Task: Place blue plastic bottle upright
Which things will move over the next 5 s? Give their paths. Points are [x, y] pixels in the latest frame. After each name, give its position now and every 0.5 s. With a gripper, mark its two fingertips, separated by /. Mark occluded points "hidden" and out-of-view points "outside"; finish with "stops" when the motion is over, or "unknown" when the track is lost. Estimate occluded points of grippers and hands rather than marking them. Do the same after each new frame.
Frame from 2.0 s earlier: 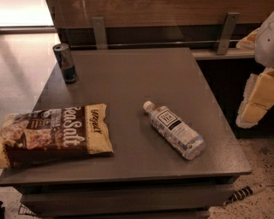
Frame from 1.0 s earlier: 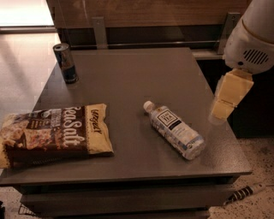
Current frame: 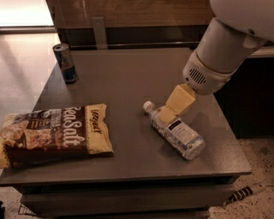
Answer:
clear plastic bottle with blue and white label: [176, 131] [176, 131] [176, 131] [176, 131] [176, 131] [176, 130] [179, 127] [178, 124] [177, 120] [178, 113] [181, 100]
robot gripper with yellow fingers: [161, 124]/[193, 78] [158, 125]/[191, 82] [155, 129]/[190, 92] [153, 131]/[191, 100] [151, 132]/[191, 106] [158, 133]/[183, 118] [164, 131]/[179, 118] [162, 128]/[178, 115] [160, 125]/[176, 111] [160, 119]/[176, 104] [165, 106]/[179, 90]

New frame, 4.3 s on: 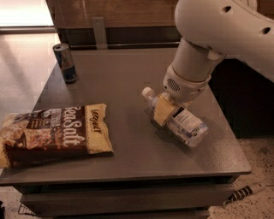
clear plastic bottle with blue and white label: [177, 118] [180, 104] [184, 91] [189, 82] [194, 84] [194, 85] [188, 89] [179, 95] [172, 98] [170, 102] [171, 103]
robot gripper with yellow fingers: [159, 123]/[176, 109] [163, 110]/[178, 95] [168, 97]/[181, 81] [174, 89]/[186, 73] [181, 91]/[190, 76] [182, 94]/[190, 78] [178, 98]/[185, 81] [169, 105]/[176, 86] [162, 108]/[170, 89] [161, 110]/[168, 93] [161, 112]/[168, 95]

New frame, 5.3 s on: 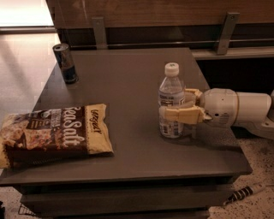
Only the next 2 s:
clear plastic bottle with blue and white label: [172, 104] [171, 104] [168, 102] [153, 98] [132, 101]
robot gripper with yellow fingers: [162, 112]/[169, 96] [161, 112]/[168, 96] [159, 113]/[166, 95] [161, 123]/[168, 90] [165, 132]/[173, 85]

